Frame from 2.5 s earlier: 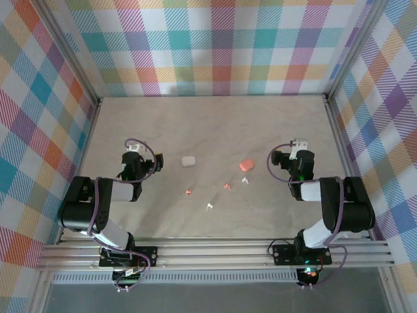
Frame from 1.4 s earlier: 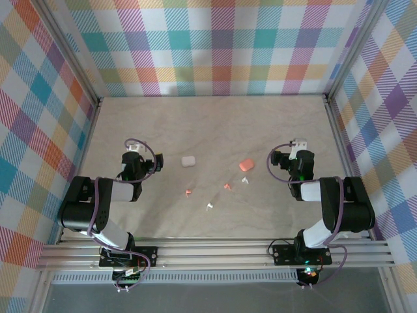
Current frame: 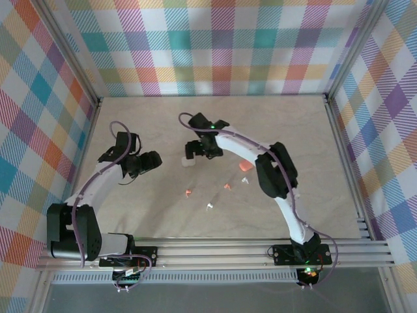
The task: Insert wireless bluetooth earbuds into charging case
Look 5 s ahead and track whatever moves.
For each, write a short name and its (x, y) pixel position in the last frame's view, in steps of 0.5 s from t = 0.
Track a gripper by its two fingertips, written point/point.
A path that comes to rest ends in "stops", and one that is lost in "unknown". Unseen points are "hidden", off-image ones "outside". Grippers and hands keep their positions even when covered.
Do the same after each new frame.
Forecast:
white charging case: (188, 161) (188, 161) (188, 161) hidden hidden hidden hidden hidden hidden (192, 123) (192, 113)
robot's left gripper: (142, 168)/(157, 162) (154, 172)/(166, 167) (147, 171)/(159, 166) (145, 169)/(157, 164) (149, 166)/(162, 161) (173, 148)/(184, 151) (192, 133)/(199, 136) (199, 131)/(205, 134) (201, 129)/(204, 130) (191, 124)/(193, 125) (190, 114)/(190, 114)
robot's right gripper: (194, 152)/(215, 150) (190, 154)/(209, 152) (182, 156)/(200, 153) (184, 160)/(200, 157) (189, 160)/(201, 159) (193, 128)/(204, 132) (198, 125)/(208, 131) (198, 124)/(208, 130) (199, 122)/(208, 129) (209, 112)/(221, 120) (206, 114)/(211, 119)

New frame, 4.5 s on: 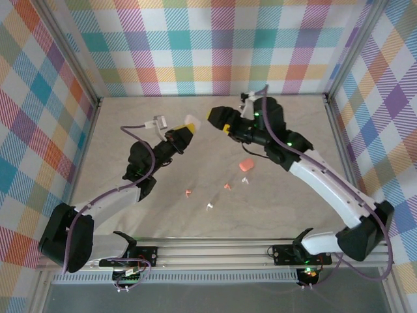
white charging case: (192, 123) (192, 113) (190, 112) (189, 115) (202, 133) (207, 151) (205, 149) (203, 151) (201, 154) (195, 161) (195, 162)
robot's left gripper: (191, 124)/(193, 124) (190, 114)/(190, 114) (190, 114)/(190, 113) (185, 117)/(187, 116) (175, 137)/(184, 150) (196, 147)/(199, 157) (204, 152)/(205, 160) (205, 153)/(205, 157) (201, 155)/(201, 158) (195, 162)/(196, 165) (196, 164)/(197, 167)
robot's right gripper: (210, 112)/(222, 120) (206, 114)/(211, 119) (197, 110)/(199, 115) (192, 114)/(193, 115) (206, 131)/(208, 130) (212, 149)/(212, 146) (210, 148)/(210, 145) (208, 151)/(208, 148) (206, 153)/(209, 144) (196, 159)/(199, 146) (195, 159)/(200, 147)

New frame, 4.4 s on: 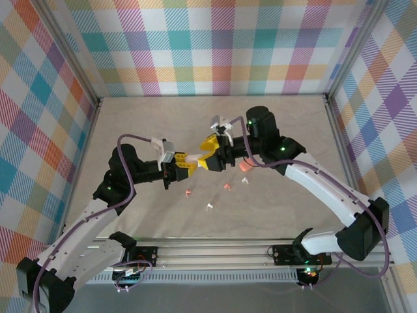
white charging case: (195, 160) (195, 162) (196, 163) (195, 164) (191, 166) (187, 168) (182, 175) (180, 179) (179, 180) stops
robot's left gripper: (195, 161)/(196, 164) (196, 164)/(197, 167) (196, 166)/(197, 170) (196, 167)/(196, 170) (192, 170)/(193, 173) (186, 170)/(188, 173) (182, 176)/(183, 180) (177, 184)/(179, 188) stops
robot's right gripper: (199, 157)/(202, 144) (196, 160)/(199, 148) (198, 148)/(206, 137) (202, 143)/(212, 135) (222, 160)/(233, 158) (223, 194)/(232, 196) (212, 205)/(219, 208) (210, 204)/(217, 206) (207, 199)/(215, 203) stops

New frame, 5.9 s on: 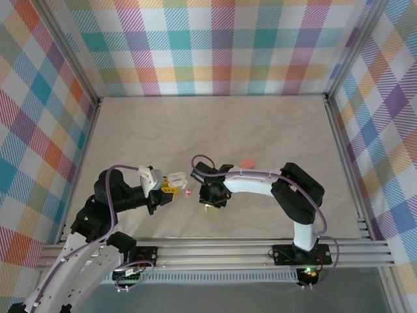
white charging case: (177, 181) (177, 181) (176, 180) (176, 179) (181, 169) (190, 159) (202, 151) (206, 145) (206, 144) (206, 142) (206, 140)
white earbud: (208, 207) (208, 207) (208, 207) (214, 196) hidden hidden hidden hidden hidden hidden hidden
robot's left gripper: (176, 184)/(178, 187) (176, 183)/(177, 187) (175, 183)/(176, 186) (175, 182)/(176, 186) (181, 172)/(183, 175) (190, 161)/(192, 164) (203, 155)/(205, 158) (208, 147)/(210, 150) (208, 144)/(210, 147) stops
robot's right gripper: (205, 200)/(213, 202) (206, 201)/(213, 202) (207, 201)/(212, 201) (214, 191)/(219, 191) (220, 167)/(225, 167) (222, 141)/(226, 140) (214, 133)/(218, 132) (206, 131)/(209, 130) (203, 134)/(207, 132) (204, 136)/(207, 135) (202, 137)/(208, 134)

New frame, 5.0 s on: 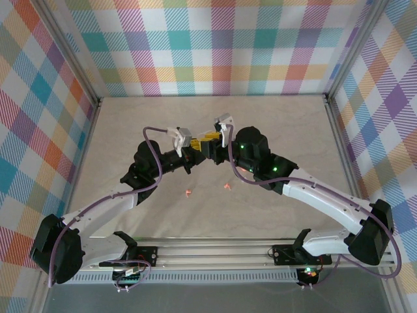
white charging case: (206, 140) (205, 140) (205, 140) (202, 148) (201, 157) (203, 162) (205, 168) (204, 168) (203, 168) (201, 167) (200, 167)
white earbud: hidden hidden hidden hidden (205, 159) (207, 164) (209, 169) (208, 169) (207, 169) stops
robot's left gripper: (208, 143)/(210, 146) (208, 143)/(210, 146) (207, 143)/(209, 146) (207, 148)/(209, 151) (197, 164)/(199, 167) (196, 168)/(198, 171) (206, 171)/(208, 174) (205, 171)/(206, 173) (204, 171)/(206, 174) (203, 171)/(205, 174) (200, 170)/(202, 173)
robot's right gripper: (202, 137)/(208, 134) (200, 139)/(209, 134) (197, 135)/(210, 130) (214, 131)/(224, 130) (233, 145)/(243, 146) (234, 165)/(243, 165) (234, 160)/(242, 159) (241, 170)/(248, 169) (241, 176)/(249, 176) (239, 181)/(247, 182) (242, 176)/(250, 176)

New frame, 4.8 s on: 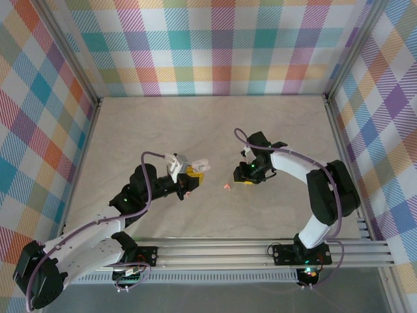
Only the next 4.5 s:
white charging case: (200, 167) (199, 166) (200, 166) (200, 167) (201, 169) (201, 169) (202, 167) (210, 161) (216, 155) (219, 152)
white earbud: (205, 168) (204, 168) (204, 168) (205, 168) (205, 169) (205, 170) (207, 168) (214, 162) (221, 156) hidden
robot's left gripper: (201, 171)/(203, 174) (200, 170)/(202, 173) (201, 171)/(203, 173) (201, 172)/(203, 174) (201, 172)/(203, 175) (201, 172)/(203, 175) (202, 170)/(204, 173) (212, 165)/(213, 168) (221, 157)/(223, 160) (223, 155)/(224, 157)
robot's right gripper: (238, 179)/(246, 180) (243, 175)/(251, 173) (241, 177)/(249, 175) (241, 179)/(250, 176) (242, 179)/(249, 177) (242, 179)/(248, 177) (245, 167)/(250, 166) (243, 143)/(249, 142) (231, 137)/(237, 135) (229, 139)/(235, 137)

